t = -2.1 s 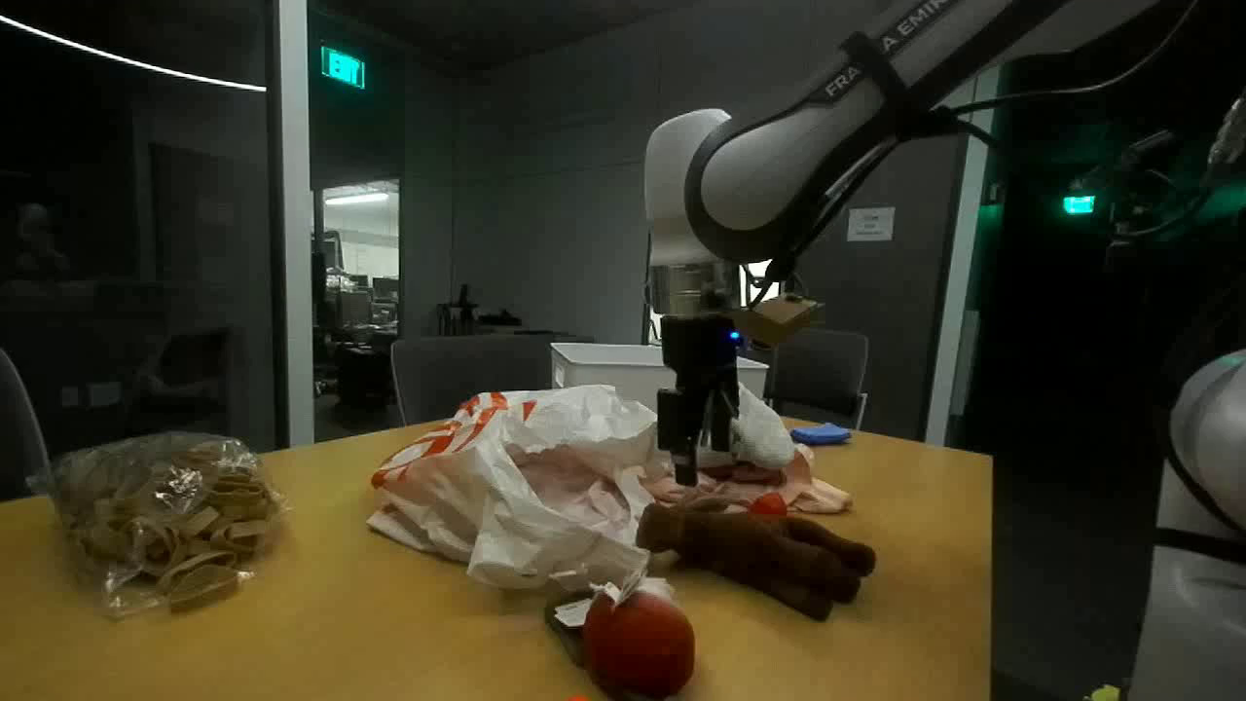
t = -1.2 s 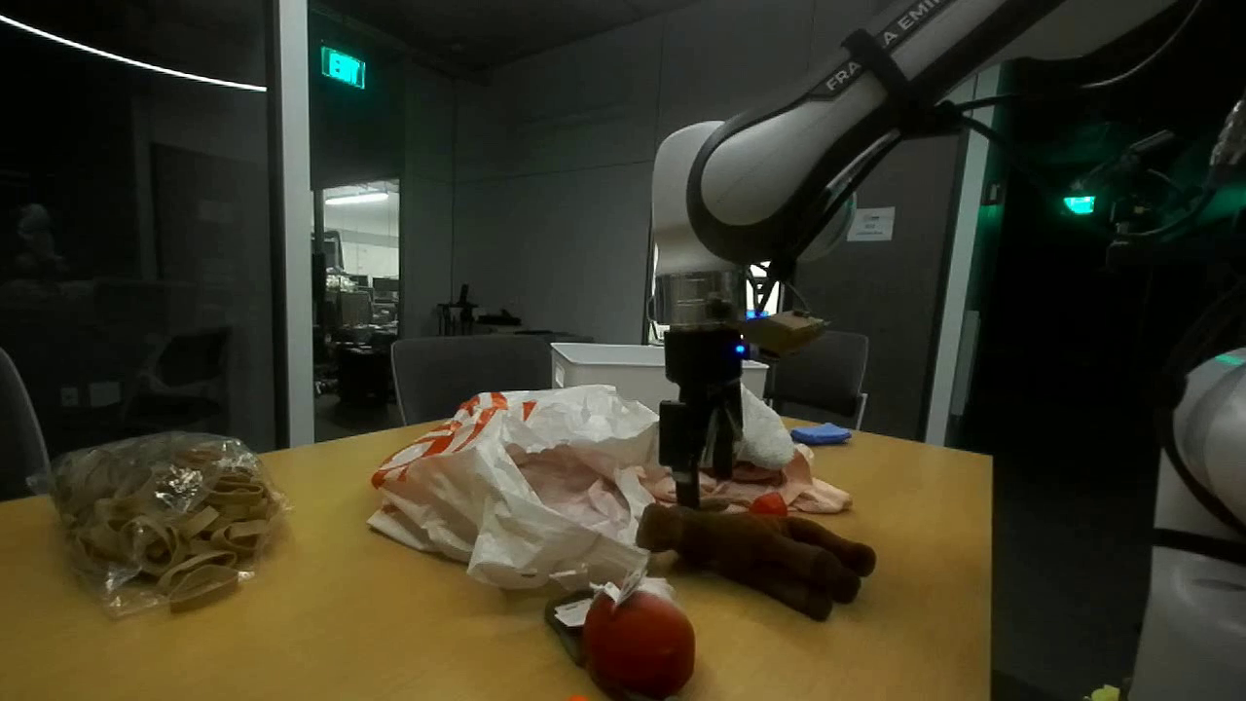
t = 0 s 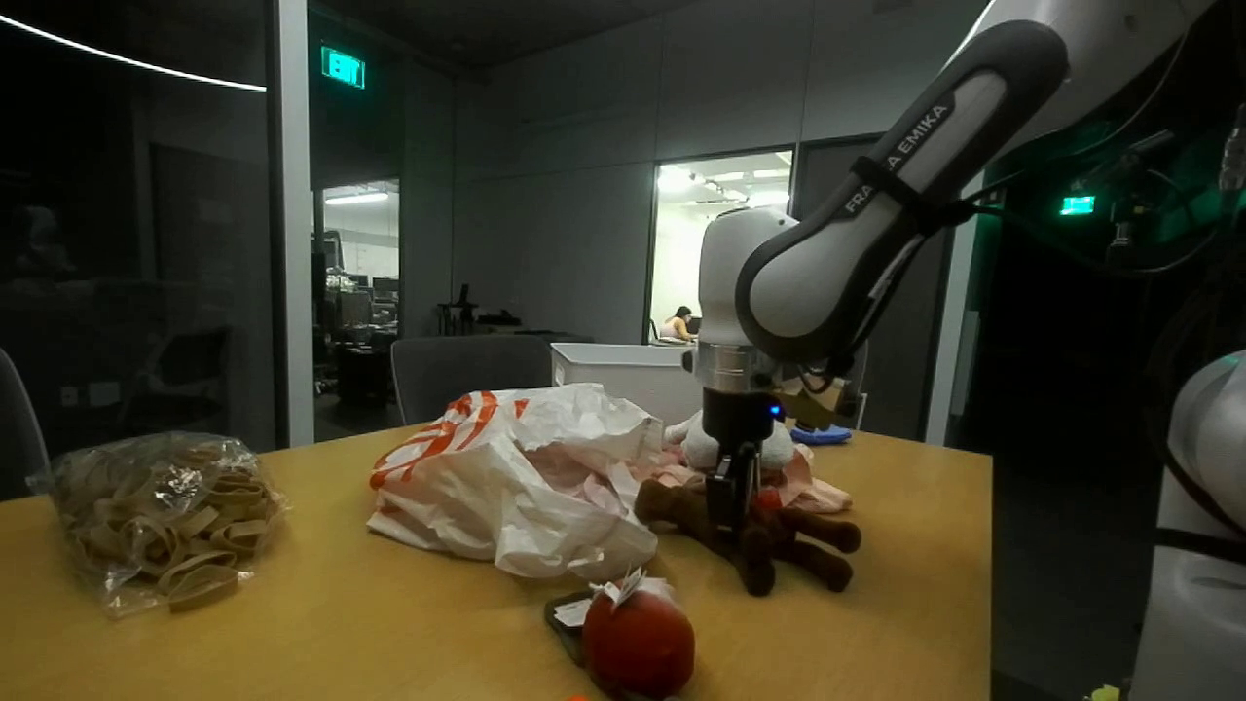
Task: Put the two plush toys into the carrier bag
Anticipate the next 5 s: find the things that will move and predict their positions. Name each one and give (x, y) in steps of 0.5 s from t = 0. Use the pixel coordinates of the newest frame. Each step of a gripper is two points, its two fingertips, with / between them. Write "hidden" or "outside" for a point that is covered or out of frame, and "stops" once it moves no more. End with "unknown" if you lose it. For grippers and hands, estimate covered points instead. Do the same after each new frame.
brown plush animal: (744, 530) (720, 500) (715, 455) (685, 449) (642, 460) (605, 467) (591, 453) (560, 466) (538, 480) stops
white and orange plastic carrier bag: (518, 479) (518, 479) (518, 479) (518, 479) (518, 479) (512, 483) (505, 484) (494, 482) (484, 481) stops
gripper: (738, 529)/(730, 545) (714, 510)/(711, 515) (710, 460)/(709, 468) (666, 411)/(666, 420) (649, 456)/(649, 465) (607, 472)/(608, 480) (601, 449)/(604, 456) (540, 468)/(542, 476) (527, 476)/(530, 498) (509, 438)/(506, 484) (539, 449)/(526, 489)

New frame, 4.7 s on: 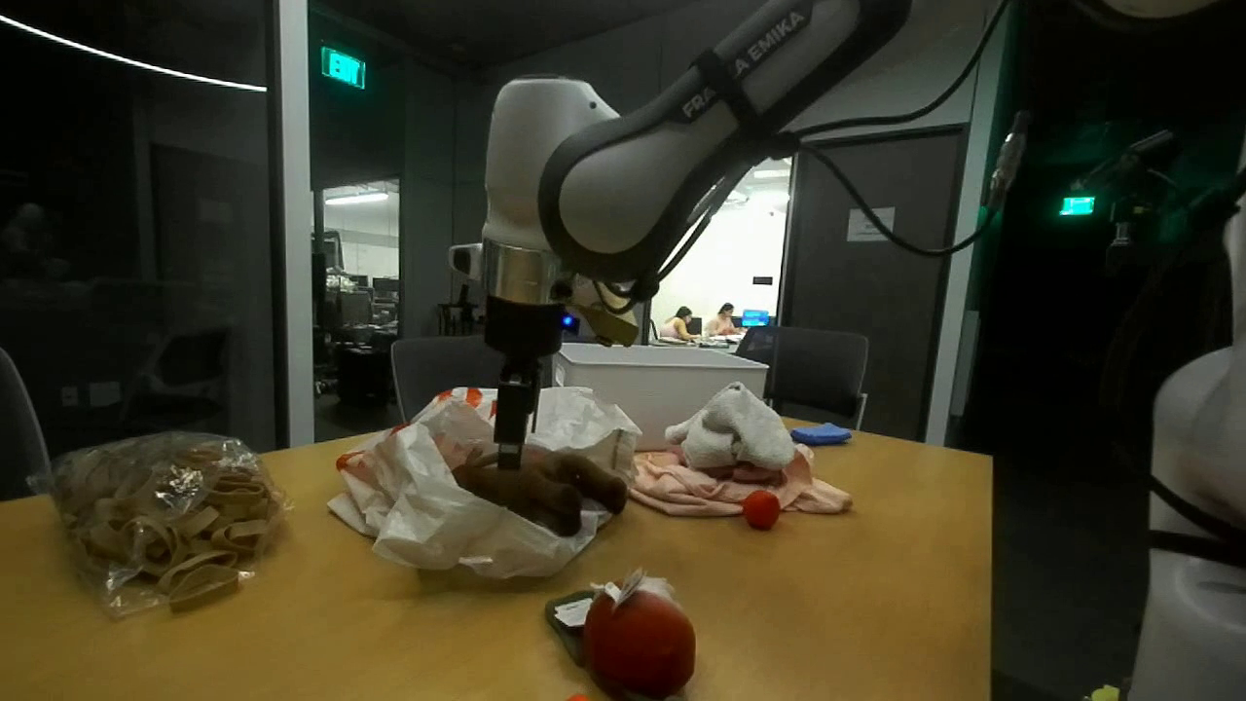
red plush radish with green leaves: (629, 644) (629, 644) (629, 644) (645, 655) (646, 652) (638, 595) (627, 500) (580, 471) (552, 475) (530, 486) (508, 496)
gripper: (517, 422)/(509, 466) (562, 489)/(550, 532) (588, 524)/(579, 570) (651, 626)/(659, 682) (678, 657)/(690, 692) (658, 580)/(664, 593) (636, 457)/(643, 470) (573, 414)/(579, 427) (523, 426)/(530, 438) (503, 476)/(510, 488) (480, 464)/(489, 474)

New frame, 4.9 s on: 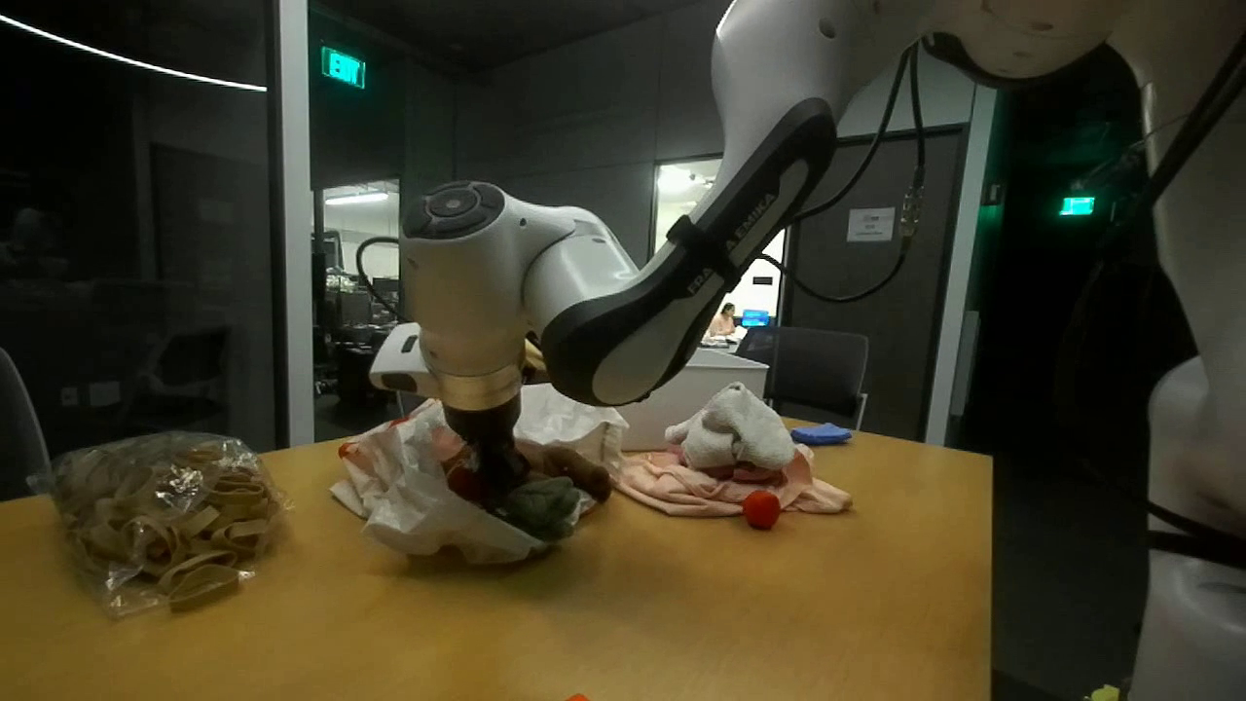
brown plush animal: (530, 471) (525, 470) (524, 469) (524, 469) (524, 469) (524, 469) (524, 469) (524, 470) (530, 479) (541, 492) (552, 505)
red plush radish with green leaves: (510, 497) (494, 491) (486, 489) (485, 489) (485, 489) (485, 489) (485, 489) (484, 491) (498, 504) (526, 526) (552, 545)
white and orange plastic carrier bag: (475, 473) (474, 470) (473, 469) (473, 469) (473, 469) (473, 469) (473, 469) (472, 473) (468, 486) (462, 507) (459, 525)
gripper: (486, 470)/(494, 481) (462, 445)/(471, 456) (454, 431)/(486, 467) (448, 400)/(490, 453) (443, 457)/(470, 518) (456, 472)/(469, 530) (449, 519)/(459, 574) (430, 547)/(436, 577) (461, 567)/(461, 568) (507, 597)/(506, 598) (558, 639)/(556, 638)

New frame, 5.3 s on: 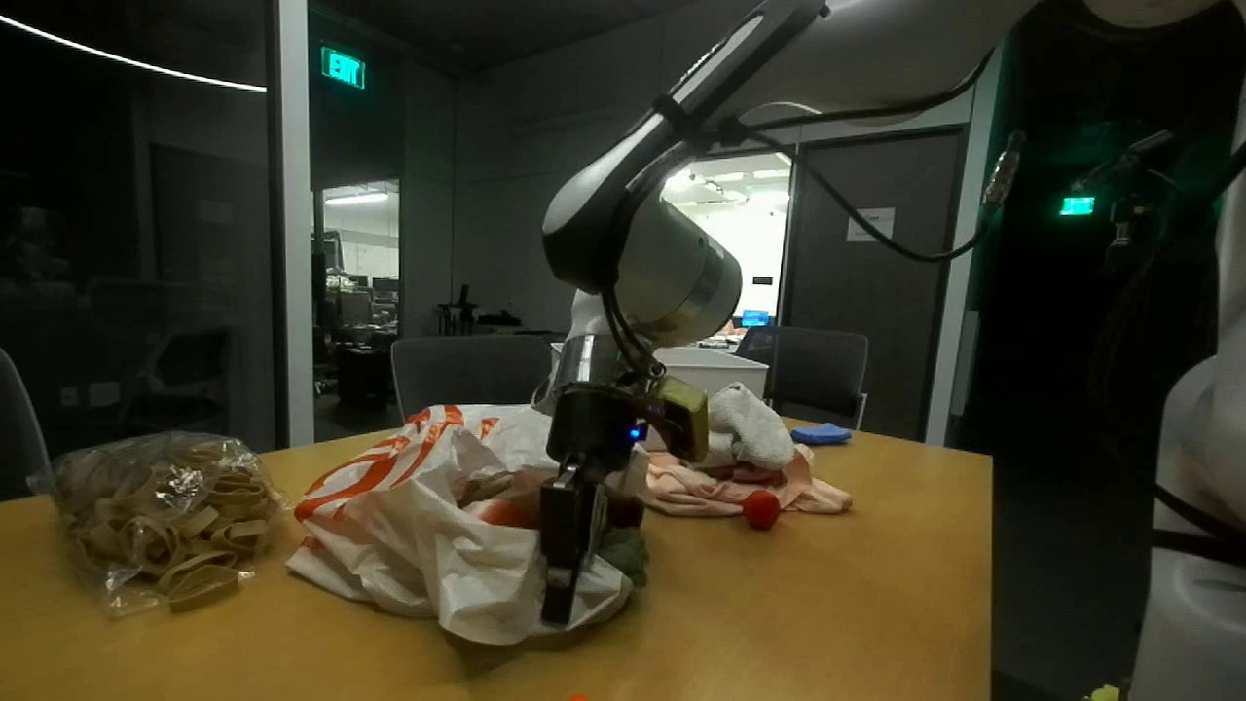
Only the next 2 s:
brown plush animal: (557, 506) (561, 513) (573, 517) (580, 518) hidden
white and orange plastic carrier bag: (465, 524) (473, 520) (480, 499) (492, 484) (498, 497)
gripper: (561, 624)/(560, 624) (549, 550)/(548, 551) (558, 433)/(558, 433) (560, 317)/(560, 318) (602, 413)/(602, 415)

